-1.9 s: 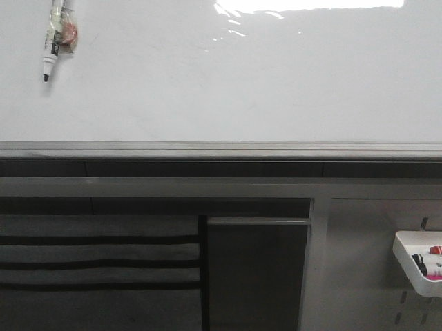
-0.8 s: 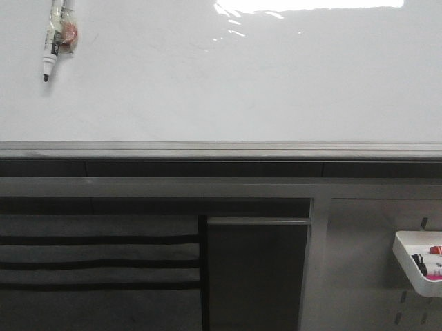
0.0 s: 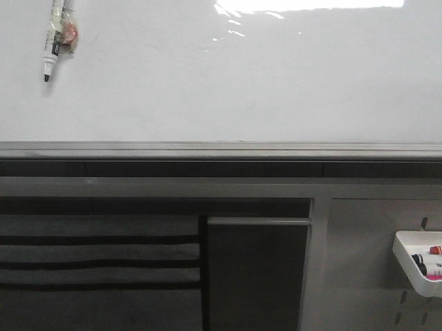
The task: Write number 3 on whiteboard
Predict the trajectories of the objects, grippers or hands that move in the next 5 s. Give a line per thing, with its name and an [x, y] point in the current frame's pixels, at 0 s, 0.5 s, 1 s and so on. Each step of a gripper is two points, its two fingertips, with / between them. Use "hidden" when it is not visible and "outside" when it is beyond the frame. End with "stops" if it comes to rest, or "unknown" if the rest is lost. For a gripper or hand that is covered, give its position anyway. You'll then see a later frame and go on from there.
black marker with taped red magnet: [57, 34] [57, 34] [57, 34] [57, 34] [57, 34] [57, 34] [57, 34] [56, 39] [62, 38] [96, 42] [131, 46]
left gripper: outside outside outside outside outside outside outside [67, 61]/[46, 55] [60, 65]/[41, 53] [84, 76]/[65, 61] [108, 87]/[88, 69]

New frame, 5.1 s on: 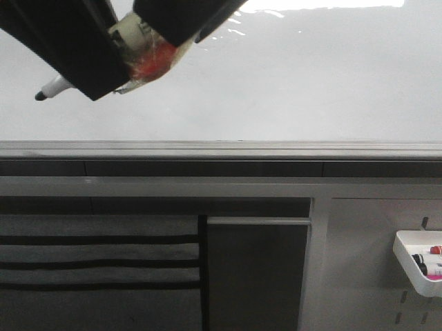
black marker with taped red magnet: [138, 47] [140, 46] [145, 46] [318, 46] [341, 23] [306, 18] [297, 34] [278, 68] [253, 86] [235, 16] [219, 24]
right gripper: [156, 29]/[186, 31] [168, 30]/[181, 25] [171, 33]/[182, 28] [338, 36]/[349, 35] [365, 15]/[376, 15] [327, 9]/[339, 10] [306, 24]/[323, 26] [280, 60]/[298, 62] [257, 80]/[273, 82] [254, 8]/[268, 8] [247, 16]/[259, 12]

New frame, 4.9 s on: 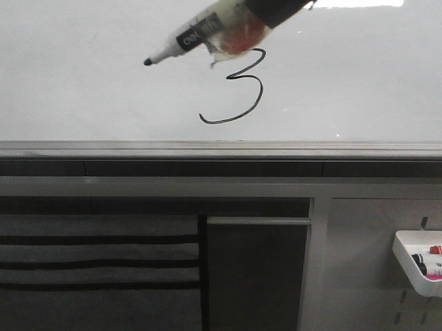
black marker with taped red magnet: [230, 25] [175, 23] [175, 23] [176, 22] [130, 21] [51, 21] [48, 19] [52, 26] stops
left gripper: outside [43, 33]/[17, 24] [112, 63]/[93, 38] [153, 80]/[140, 48] [118, 71]/[103, 50] [59, 58]/[37, 54] [58, 52]/[36, 50] [67, 55]/[32, 58] outside outside outside
right gripper: [258, 15]/[271, 11] [200, 19]/[210, 15] [200, 19]/[210, 15] [201, 19]/[211, 14] outside outside outside outside outside outside outside

